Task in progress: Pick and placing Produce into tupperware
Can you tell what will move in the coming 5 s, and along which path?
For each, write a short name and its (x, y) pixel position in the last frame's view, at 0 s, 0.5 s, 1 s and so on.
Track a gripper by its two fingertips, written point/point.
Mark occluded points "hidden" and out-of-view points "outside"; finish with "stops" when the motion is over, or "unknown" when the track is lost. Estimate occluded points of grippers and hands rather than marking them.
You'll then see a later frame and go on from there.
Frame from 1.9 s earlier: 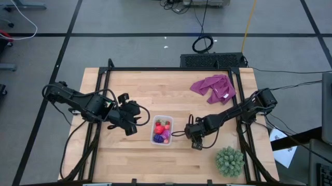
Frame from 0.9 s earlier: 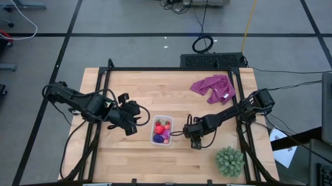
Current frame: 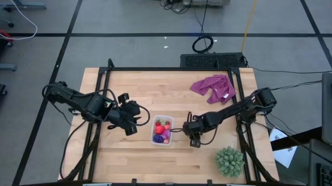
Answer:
red toy strawberry: hidden (182, 138) (172, 130) (165, 125) (165, 126) (165, 126) (165, 125) stops
robot's left gripper: (139, 110)/(141, 117) (138, 108)/(140, 114) (134, 102)/(136, 109) (133, 101)/(135, 108) (134, 100)/(136, 107) (134, 100)/(136, 107) (134, 100)/(136, 106) (131, 99)/(134, 105) (127, 98)/(129, 104) (118, 109)/(120, 116) (126, 112)/(129, 117)
robot's right gripper: (190, 138)/(191, 133) (180, 141)/(180, 137) (165, 132)/(165, 127) (164, 128)/(164, 124) (166, 129)/(166, 125) (166, 130)/(166, 125) (165, 129)/(164, 123) (176, 124)/(176, 118) (198, 123)/(198, 116) (208, 137)/(205, 131) (203, 134)/(200, 128)

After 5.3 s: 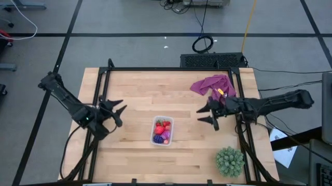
robot's left gripper: (124, 101)/(128, 106) (119, 96)/(122, 101) (124, 105)/(127, 109) (126, 102)/(129, 106) (129, 96)/(132, 101) (120, 93)/(123, 98) (123, 100)/(125, 105) stops
robot's right gripper: (197, 120)/(197, 113) (205, 106)/(203, 100) (214, 114)/(211, 108) (213, 113)/(210, 106) (212, 112)/(210, 106) (212, 112)/(210, 105) (218, 117)/(214, 111) (210, 112)/(208, 106) (207, 109)/(207, 103) stops

